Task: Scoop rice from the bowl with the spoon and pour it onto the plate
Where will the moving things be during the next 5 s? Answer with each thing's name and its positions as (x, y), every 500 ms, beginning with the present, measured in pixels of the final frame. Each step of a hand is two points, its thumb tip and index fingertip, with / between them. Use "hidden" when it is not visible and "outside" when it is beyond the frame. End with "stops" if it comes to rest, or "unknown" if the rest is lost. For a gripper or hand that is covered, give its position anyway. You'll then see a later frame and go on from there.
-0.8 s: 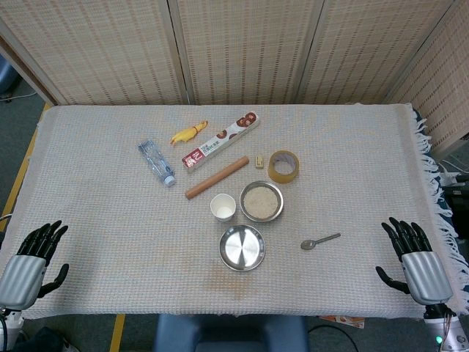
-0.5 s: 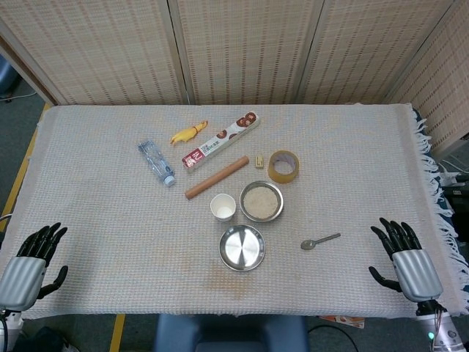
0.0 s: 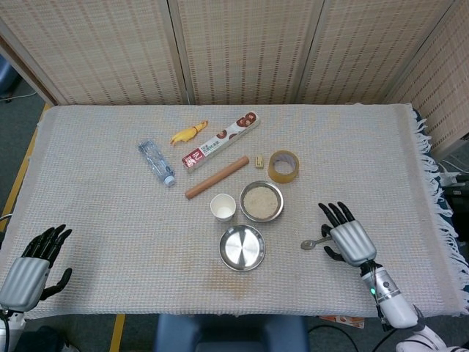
metal spoon: (320, 241) (320, 241) (320, 241) (321, 241) (321, 241) (321, 240) (319, 236) (321, 228) (315, 204) (289, 187) (279, 193)
right hand: (325, 247)/(324, 235) (322, 246)/(320, 236) (321, 244)/(318, 237) (321, 244)/(318, 238) (321, 244)/(318, 238) (320, 242)/(317, 236) (318, 239)/(317, 232) (321, 231)/(319, 225) (315, 207)/(312, 200) (285, 191)/(281, 183) (276, 196)/(272, 188)

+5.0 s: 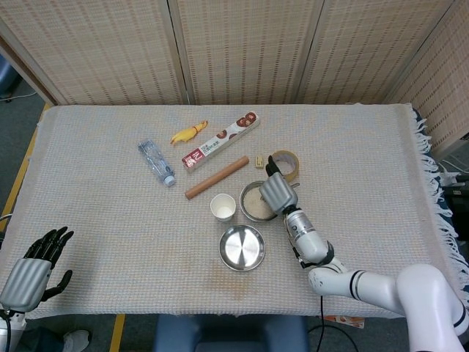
metal spoon: (279, 193) (276, 198) (274, 201) (277, 199) (271, 196) (248, 195) (240, 193) (231, 194) (232, 198) (243, 225) (247, 246)
right hand: (276, 196)/(272, 188) (275, 202)/(271, 194) (275, 206)/(272, 198) (278, 203)/(275, 196) (270, 200)/(268, 193) (249, 199)/(247, 191) (239, 197)/(236, 189) (232, 198)/(229, 190) (234, 201)/(233, 193) (242, 228)/(235, 220) (243, 249)/(233, 241)

